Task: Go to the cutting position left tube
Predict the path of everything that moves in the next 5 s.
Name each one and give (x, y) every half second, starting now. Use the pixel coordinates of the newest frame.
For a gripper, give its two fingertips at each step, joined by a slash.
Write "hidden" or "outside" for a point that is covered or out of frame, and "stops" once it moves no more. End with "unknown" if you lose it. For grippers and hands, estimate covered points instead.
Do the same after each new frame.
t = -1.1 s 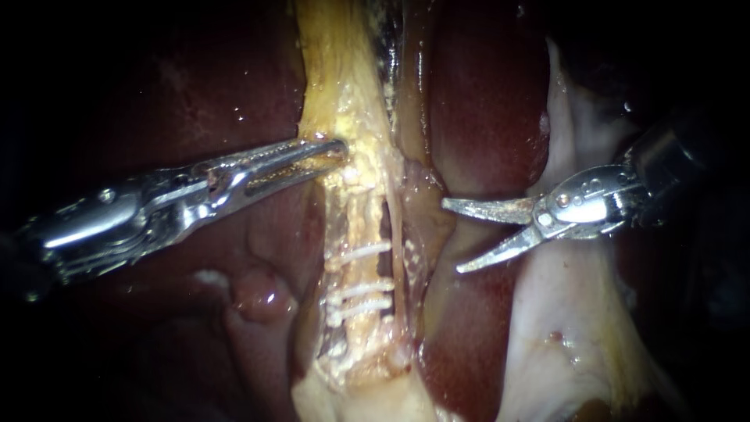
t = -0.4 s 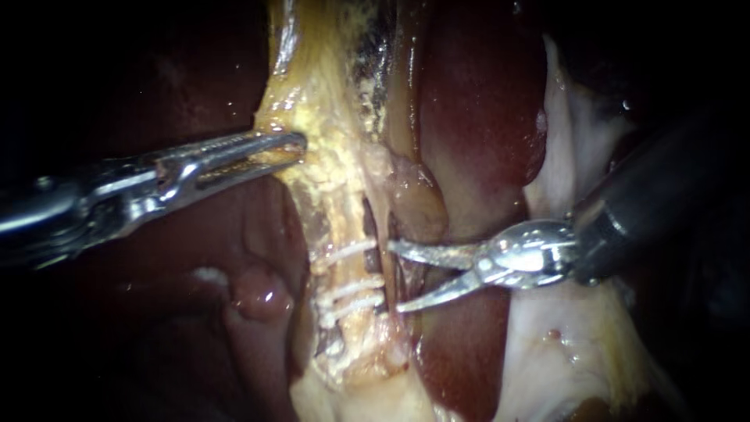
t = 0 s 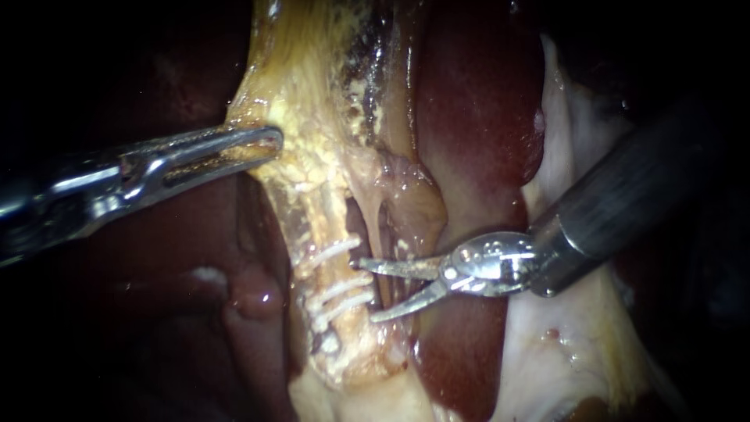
right gripper: (353, 263)/(371, 319) (349, 253)/(353, 304) (348, 256)/(342, 304) (338, 266)/(327, 315) (320, 276)/(308, 328) (318, 281)/(305, 332) (327, 286)/(316, 339) (337, 282)/(328, 333) (344, 279)/(336, 329) (348, 272)/(341, 316) (333, 281)/(322, 333)

